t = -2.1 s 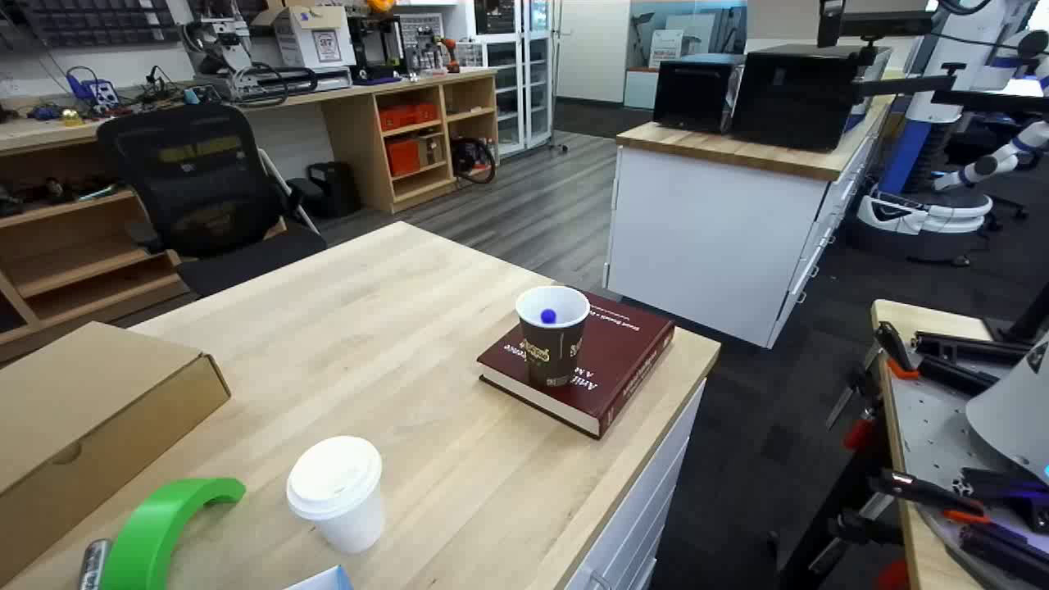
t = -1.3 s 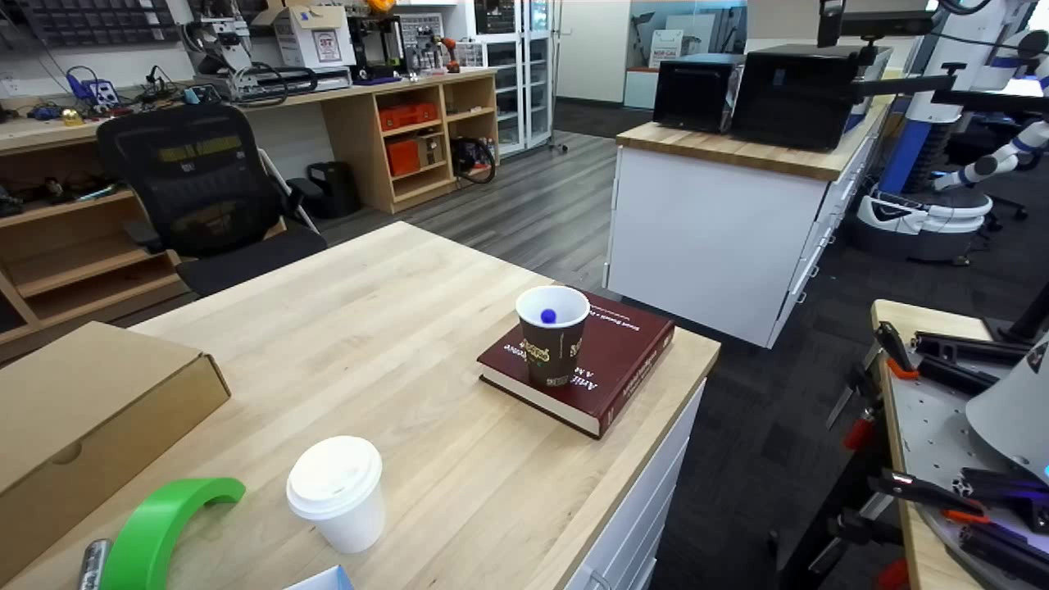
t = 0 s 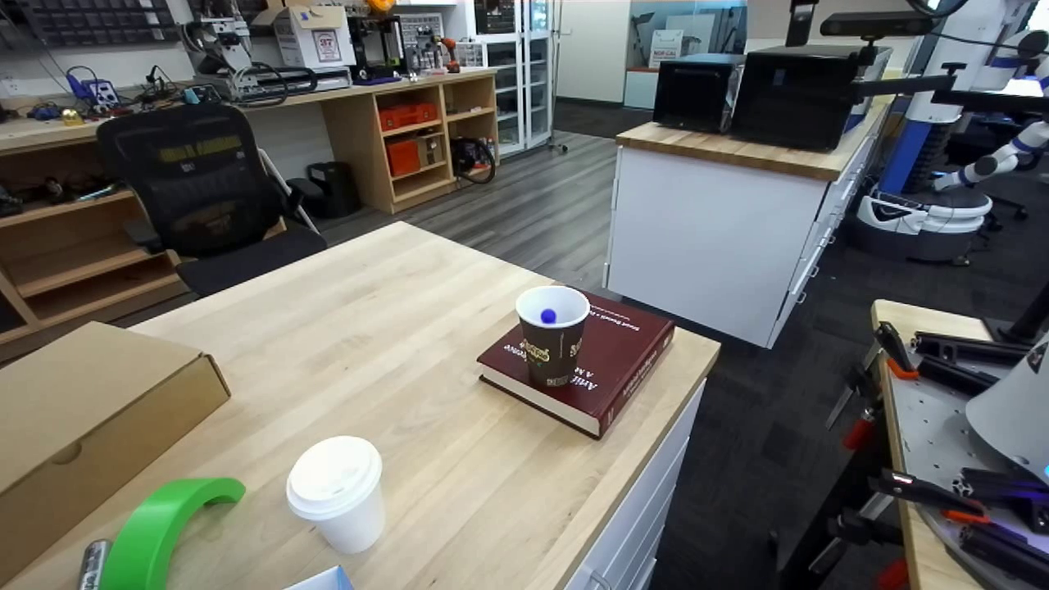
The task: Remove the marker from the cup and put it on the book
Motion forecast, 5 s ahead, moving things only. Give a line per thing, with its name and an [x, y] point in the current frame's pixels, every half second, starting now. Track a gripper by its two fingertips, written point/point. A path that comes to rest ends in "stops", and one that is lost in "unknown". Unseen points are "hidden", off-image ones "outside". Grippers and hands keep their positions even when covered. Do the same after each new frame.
gripper: [792, 46]/[794, 46] [747, 59]/[752, 69] [707, 84]/[720, 102] [682, 106]/[699, 129] [679, 108]/[697, 130] [661, 121]/[676, 143] [627, 157]/[642, 185] [588, 190]/[604, 221] [560, 216]/[576, 250] [556, 218]/[572, 252] [559, 233]/[578, 269]

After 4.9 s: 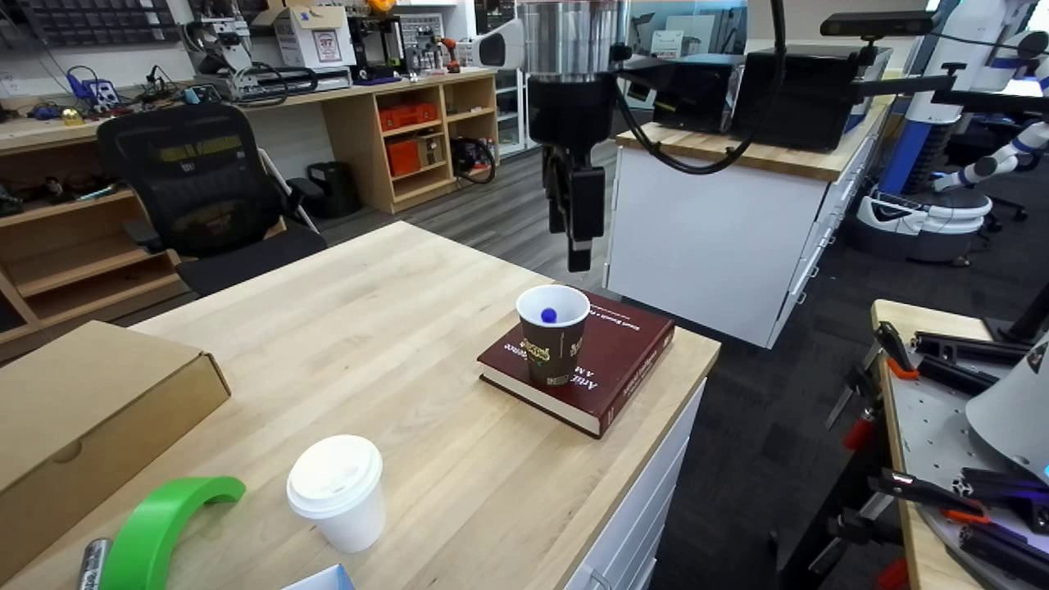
blue and white marker: [551, 339] [551, 339] [551, 339] [551, 339] [551, 339] [551, 339] [551, 339] [551, 339] [554, 338] [556, 334] [558, 317]
gripper: [558, 231]/[576, 266] [562, 248]/[584, 286] [567, 281]/[590, 320] [565, 294]/[587, 334] [550, 295]/[570, 335] [542, 295]/[561, 336] [545, 305]/[557, 332] [546, 311]/[551, 322] [543, 309]/[546, 317] [541, 303]/[544, 311] [542, 280]/[545, 288]

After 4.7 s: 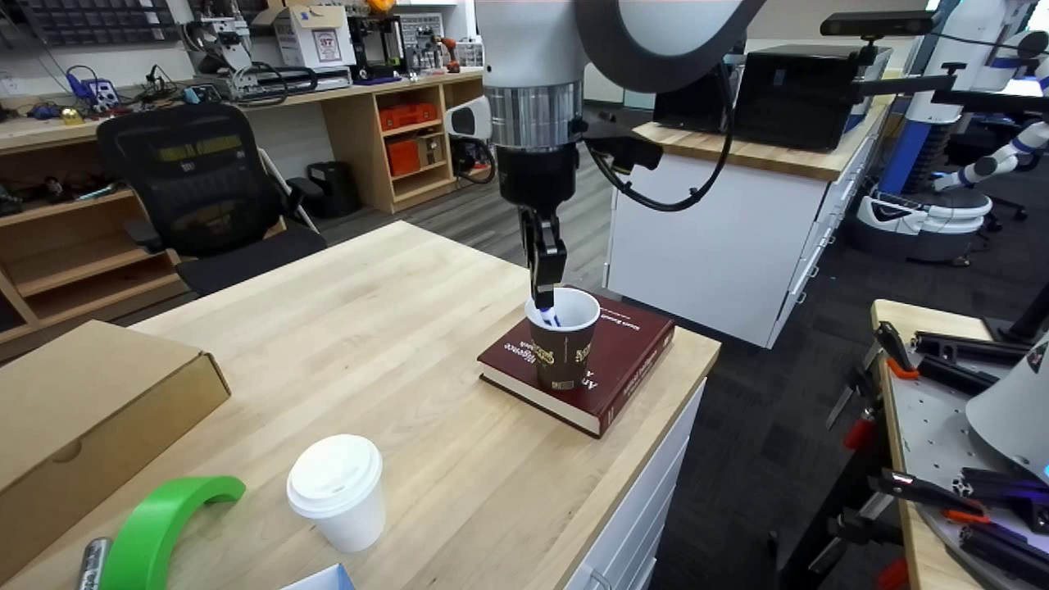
blue and white marker: [556, 331] [560, 305] [557, 268] [564, 244] [579, 231] [607, 248] [626, 277] [629, 297] [622, 309] [619, 312] [616, 315]
gripper: [540, 296]/[543, 304] [546, 265]/[549, 273] [546, 226]/[548, 234] [550, 191]/[551, 199] [569, 191]/[571, 198] [599, 209]/[600, 215] [614, 245]/[615, 250] [613, 267]/[613, 272] [599, 279]/[599, 283] [592, 289]/[591, 293] [586, 300]/[584, 308]

